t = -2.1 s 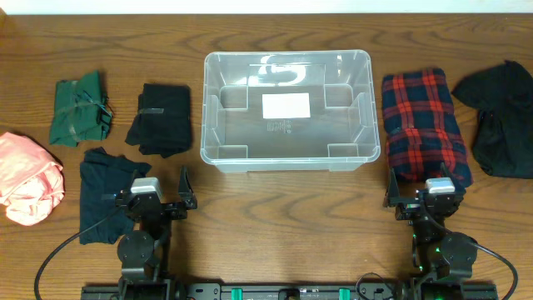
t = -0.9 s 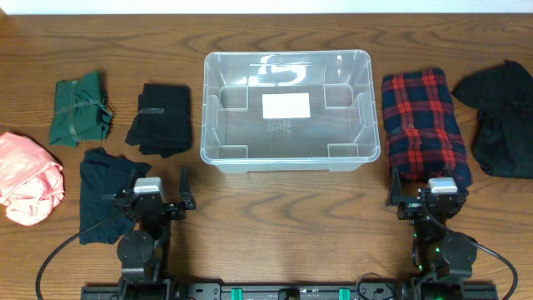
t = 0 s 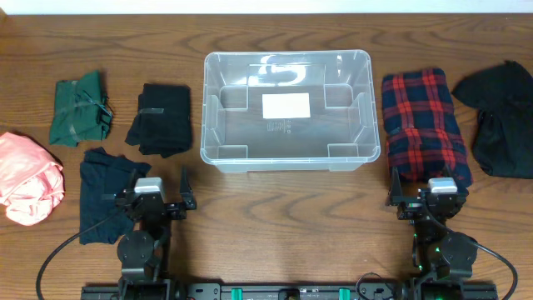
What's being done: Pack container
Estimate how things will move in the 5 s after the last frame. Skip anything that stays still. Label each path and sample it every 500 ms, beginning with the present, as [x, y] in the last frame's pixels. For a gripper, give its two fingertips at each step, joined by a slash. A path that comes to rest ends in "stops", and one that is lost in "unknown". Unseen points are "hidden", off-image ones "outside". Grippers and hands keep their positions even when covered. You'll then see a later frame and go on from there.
black folded garment with tape: [162, 119] [162, 119] [162, 119] [162, 119] [162, 119] [167, 117] [173, 114] [168, 100] [161, 65] [233, 83] [246, 104]
robot's left gripper: [138, 171]/[183, 167] [142, 156]/[187, 154] [131, 93]/[178, 87] [106, 92]/[149, 82] [116, 113]/[149, 101] [131, 129]/[160, 117] [163, 117]/[164, 116] [147, 92]/[148, 91] [146, 69]/[147, 68] [226, 83]/[228, 83] [235, 93]/[239, 92]

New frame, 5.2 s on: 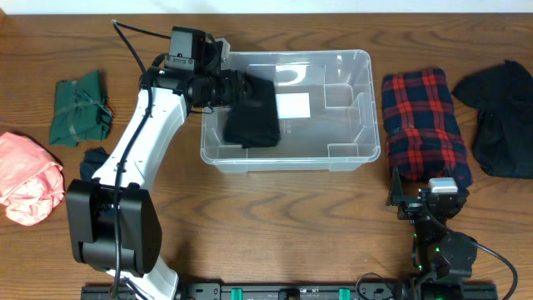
green folded garment: [81, 109] [81, 109] [81, 109] [81, 109] [81, 109] [95, 107] [120, 102] [145, 87] [175, 50] [226, 54] [292, 85]
robot's left gripper: [227, 93]/[249, 89] [220, 85]/[244, 82] [72, 80]/[104, 63] [30, 101]/[58, 80] [43, 113]/[70, 96] [70, 117]/[85, 106] [103, 112]/[104, 111] [112, 87]/[112, 87] [125, 29]/[126, 29] [251, 57]/[251, 57] [281, 73]/[281, 72]

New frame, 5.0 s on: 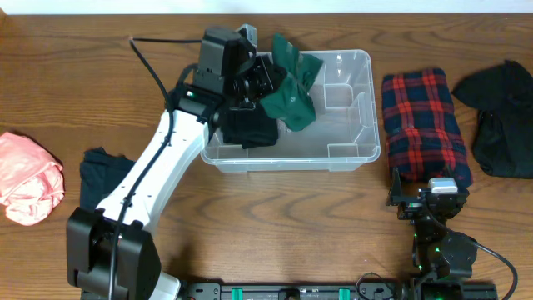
green folded garment: [292, 85] [301, 88] [297, 102] stops
navy folded garment: [111, 194] [111, 194] [111, 194] [111, 194] [111, 194] [111, 194] [111, 194] [112, 192] [116, 188] [117, 160] [151, 114]
robot's left gripper: [281, 73]/[281, 72] [294, 81]/[295, 80] [296, 77]/[311, 64] [246, 78]/[268, 70] [117, 147]/[147, 133] [102, 166]/[132, 160] [106, 169]/[134, 164] [97, 181]/[123, 172] [115, 175]/[116, 175] [107, 137]/[107, 136] [142, 90]/[143, 90]

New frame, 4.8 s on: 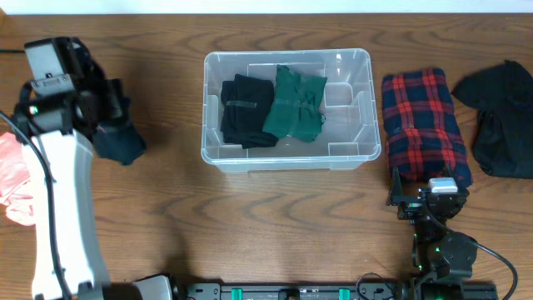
navy folded garment: [115, 127] [190, 108] [241, 115] [248, 130] [256, 137] [261, 141] stops
robot's left gripper: [100, 100]/[101, 100] [188, 91]/[189, 92] [240, 93]/[241, 93] [259, 120]/[259, 121] [251, 121]/[260, 147] [237, 107]/[252, 127] [230, 138]/[230, 138] [235, 151]/[235, 151] [242, 127]/[243, 127] [259, 85]/[259, 85] [262, 101]/[263, 101]

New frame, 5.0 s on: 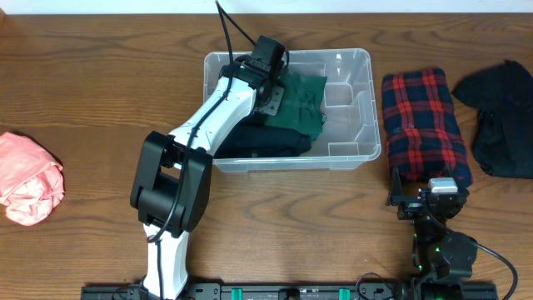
green folded garment: [297, 106] [306, 109] [315, 111] [321, 113] stops
pink garment: [29, 178] [29, 178] [29, 178] [29, 178] [29, 178] [29, 178] [29, 178] [29, 178] [33, 172] [41, 164] [125, 81]
robot's left gripper: [263, 100]/[264, 101] [290, 104]/[291, 105] [290, 107]/[291, 108] [217, 65]/[234, 67] [66, 93]/[101, 81] [27, 139]/[61, 129] [16, 157]/[51, 146] [20, 171]/[55, 161] [33, 177]/[38, 176] [53, 151]/[55, 150] [120, 49]/[123, 50]

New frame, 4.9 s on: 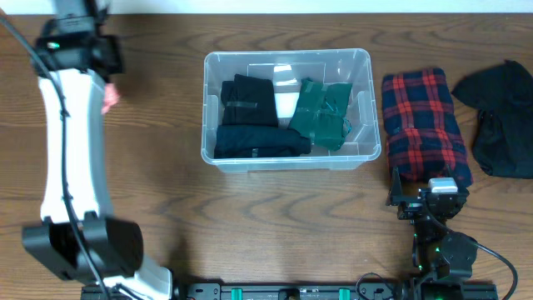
pink garment: [93, 88] [250, 54] [312, 98] [332, 136] [327, 142] [324, 143] stops
robot's left gripper: [90, 58]/[93, 58] [235, 64]/[237, 65] [292, 99]/[293, 101] [319, 134]/[320, 136] [320, 115]/[328, 141] [292, 128]/[292, 129] [299, 151]/[300, 151] [304, 152]/[305, 152] [306, 156]/[306, 157] [295, 129]/[299, 132] [185, 78]/[233, 89]

